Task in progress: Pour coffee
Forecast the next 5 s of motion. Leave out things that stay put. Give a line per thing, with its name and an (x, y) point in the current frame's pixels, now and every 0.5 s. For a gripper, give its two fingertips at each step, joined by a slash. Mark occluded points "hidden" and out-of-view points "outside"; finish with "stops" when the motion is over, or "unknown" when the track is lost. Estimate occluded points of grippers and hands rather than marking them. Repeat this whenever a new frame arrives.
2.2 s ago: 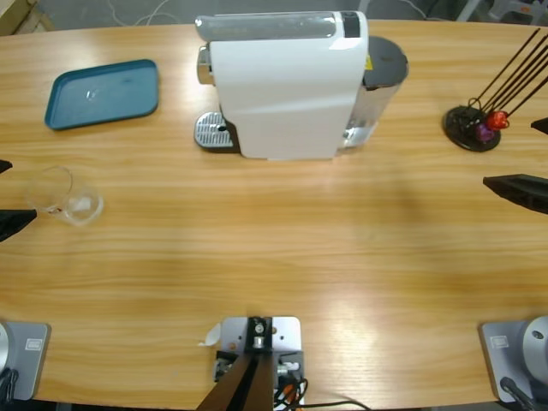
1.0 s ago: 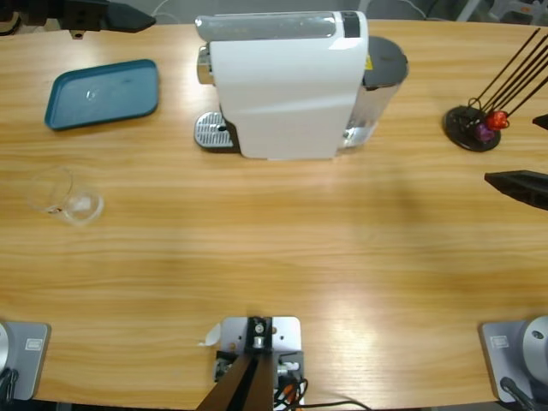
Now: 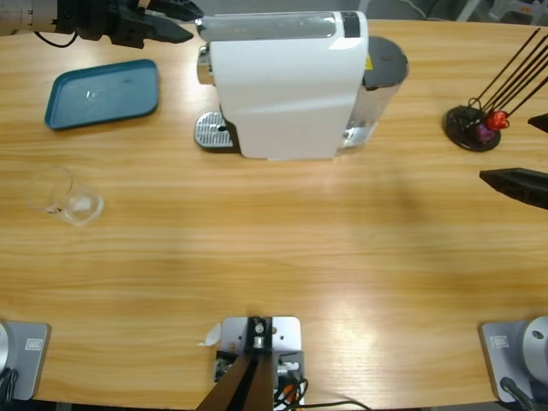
silver coffee machine lever: (265, 27) (265, 27) (266, 25) (292, 17) (325, 9) stops
robot's left gripper: (174, 31)/(183, 15) (187, 23)/(187, 23) (188, 12)/(188, 12) outside outside (44, 80)/(83, 138) (39, 85)/(77, 143) (39, 86)/(77, 143) (46, 104)/(83, 159) stops
robot's right gripper: (512, 188)/outside (512, 188)/outside (512, 188)/outside (512, 187)/outside (519, 102)/outside (506, 116)/(546, 112) (500, 127)/(538, 127) (498, 128)/(528, 130) (493, 124)/(522, 126) (492, 126)/(519, 128) (494, 127)/(514, 128)

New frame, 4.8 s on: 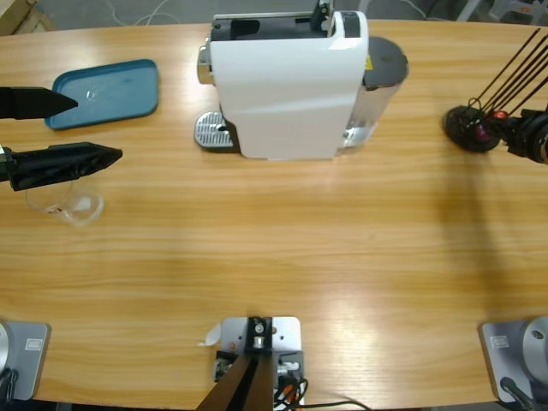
robot's left gripper: (47, 107)/(84, 161) (48, 109)/(85, 163) (50, 116)/(87, 169) (52, 125)/(89, 177) (48, 133)/(83, 186) (45, 132)/(80, 185) (44, 131)/(79, 184) (41, 134)/(76, 187) (40, 135)/(75, 187) (37, 140)/(72, 192) (32, 139)/(67, 191)
robot's right gripper: (492, 129)/(514, 130) (500, 125)/(509, 125) (503, 125)/(504, 125) (503, 124)/(504, 124) (526, 112)/(528, 112) (512, 105)/(541, 106) (486, 123)/(513, 124) (486, 125)/(506, 126) (498, 124)/(506, 124) (502, 123)/(502, 123) (501, 123)/(501, 123)

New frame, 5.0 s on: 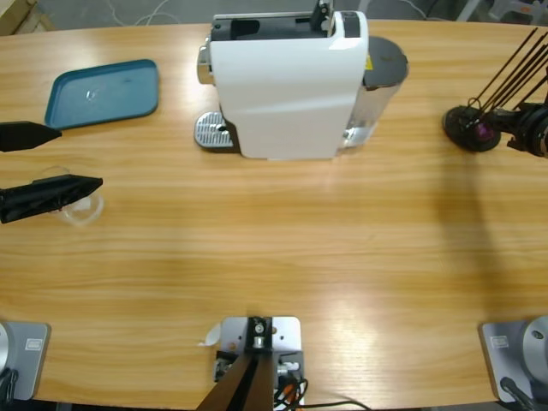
red coffee capsule: (496, 118) (505, 108) (531, 84) hidden hidden hidden hidden hidden hidden hidden hidden
robot's left gripper: (32, 139)/(67, 191) (32, 141)/(67, 192) (32, 140)/(66, 192) (31, 144)/(66, 196) (28, 143)/(63, 192) (27, 143)/(62, 191) (28, 146)/(63, 195) (28, 147)/(63, 194) (27, 146)/(63, 193) (20, 153)/(55, 201) (20, 153)/(55, 201)
robot's right gripper: (501, 123)/(501, 123) (515, 112)/(515, 112) outside outside outside (535, 122)/outside (497, 132)/(525, 135) (485, 133)/(508, 136) (489, 135)/(501, 136) (491, 134)/(496, 134) (513, 113)/(527, 114)

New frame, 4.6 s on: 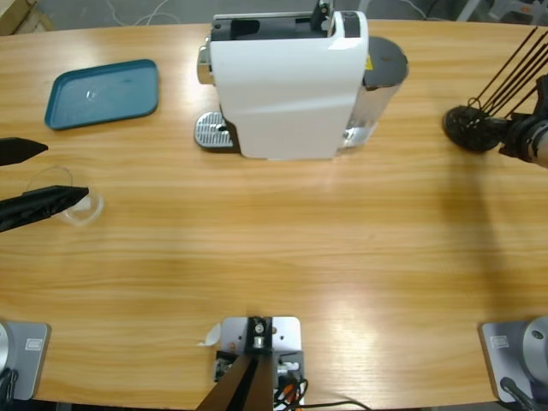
robot's left gripper: (20, 154)/(55, 201) (20, 153)/(55, 200) (20, 153)/(55, 200) (20, 153)/(55, 200) (20, 153)/(55, 200) (20, 153)/(55, 200) (20, 153)/(55, 200) (20, 153)/(55, 200) (20, 153)/(55, 200) (9, 152)/(43, 201) (10, 155)/(45, 204)
robot's right gripper: (493, 132)/(498, 132) (512, 112)/(533, 114) (495, 122)/(514, 123) (482, 132)/(501, 133) (491, 135)/(492, 135) (494, 133)/(495, 133) (504, 114)/(519, 114) (486, 120)/(514, 121) (480, 126)/(508, 127) (494, 130)/(523, 131) (473, 140)/(499, 142)

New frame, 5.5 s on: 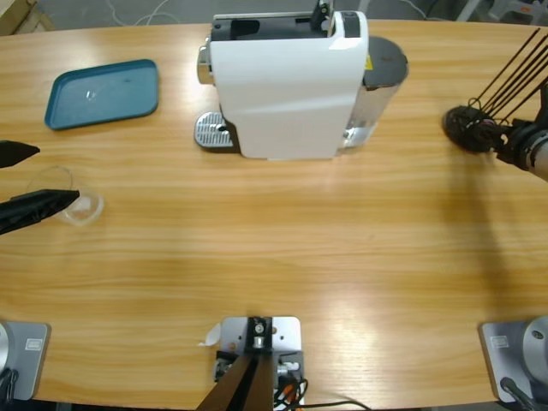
robot's left gripper: (11, 157)/(45, 205) (11, 158)/(46, 205) (12, 159)/(47, 206) (12, 159)/(46, 206) (12, 159)/(46, 206) (12, 160)/(46, 207) (7, 159)/(41, 206) (5, 158)/(38, 206) (1, 157)/(34, 205) stops
robot's right gripper: (482, 135)/(507, 138) (487, 134)/(500, 135) (492, 135)/(497, 135) (495, 135)/(495, 135) (497, 132)/(497, 132) (497, 123)/(517, 123) (482, 131)/(501, 132) (482, 133)/(496, 133) (486, 132)/(493, 133) (489, 134)/(489, 134) (492, 130)/(492, 130)

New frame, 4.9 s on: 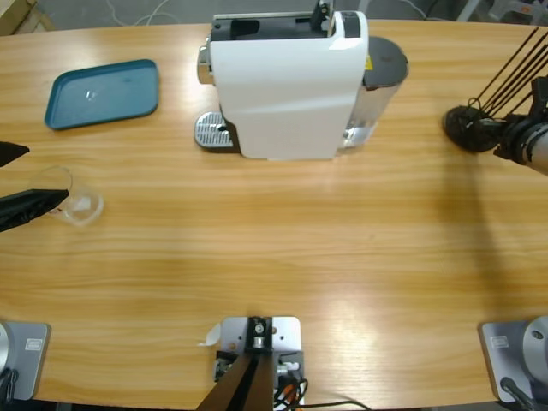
purple coffee capsule: (485, 128) hidden (485, 130) (485, 130) (485, 130) (485, 130) (485, 129) (485, 128) (485, 128) (492, 124) (508, 116)
robot's right gripper: (490, 132)/(490, 132) (499, 125)/(499, 125) (512, 101)/(526, 101) (497, 131)/(510, 132) (490, 140)/(502, 141) (480, 140)/(493, 141) (485, 138)/(490, 138) (487, 138)/(487, 138) (487, 137)/(487, 137) (491, 139)/(491, 139) (513, 124)/(513, 124)

